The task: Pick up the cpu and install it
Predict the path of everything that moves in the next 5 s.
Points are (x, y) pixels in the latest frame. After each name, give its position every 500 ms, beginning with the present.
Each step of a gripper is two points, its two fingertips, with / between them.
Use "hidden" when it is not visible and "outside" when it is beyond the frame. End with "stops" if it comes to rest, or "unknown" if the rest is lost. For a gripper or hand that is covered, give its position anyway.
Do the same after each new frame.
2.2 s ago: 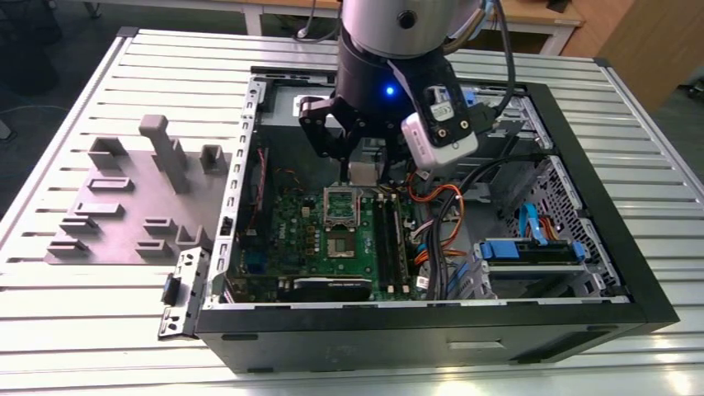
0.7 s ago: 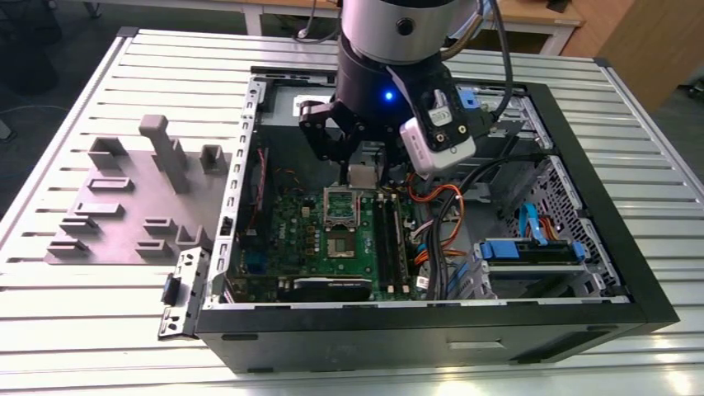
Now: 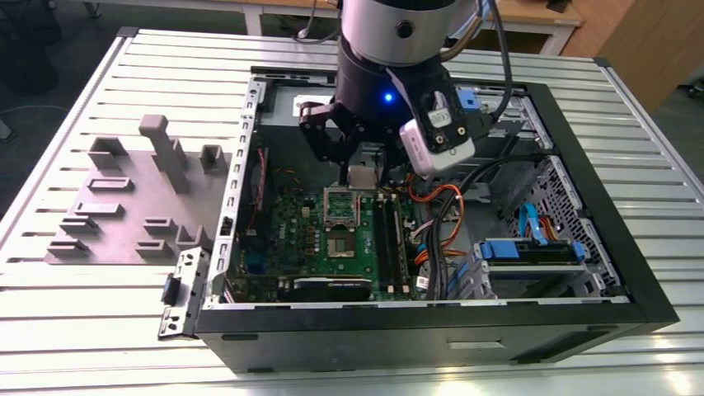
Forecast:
square silver CPU: (362, 177) (362, 178) (362, 178) (362, 178) (362, 178) (362, 179) (360, 184) (359, 188) stops
gripper: (381, 183)/(349, 182) (381, 184)/(349, 183) (381, 184)/(349, 183) (381, 184)/(349, 183) (381, 184)/(349, 183) (381, 185)/(349, 184) (380, 189)/(348, 188) (378, 193)/(347, 193) stops

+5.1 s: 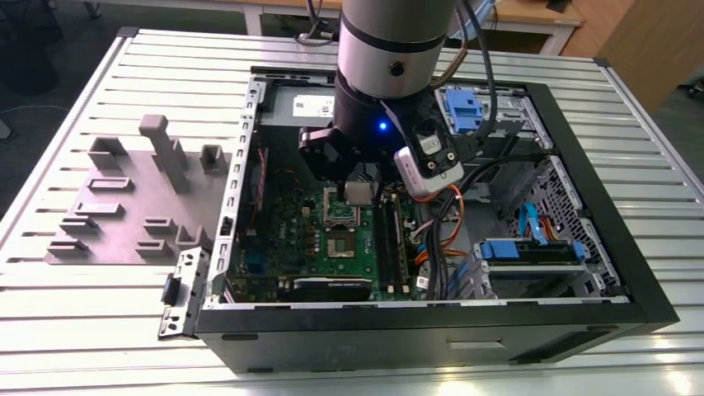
square silver CPU: (359, 192) (358, 194) (357, 199) (356, 203) (355, 208) (354, 212) (352, 217) (350, 221) (349, 226) (347, 230) (345, 233)
gripper: (378, 198)/(347, 198) (377, 199)/(347, 199) (376, 203)/(346, 203) (375, 208)/(346, 208) (374, 212)/(345, 212) (373, 217)/(344, 217) (370, 221)/(342, 221) (369, 226)/(341, 226) (368, 230)/(340, 231) (365, 234)/(338, 234) (364, 238)/(337, 238)

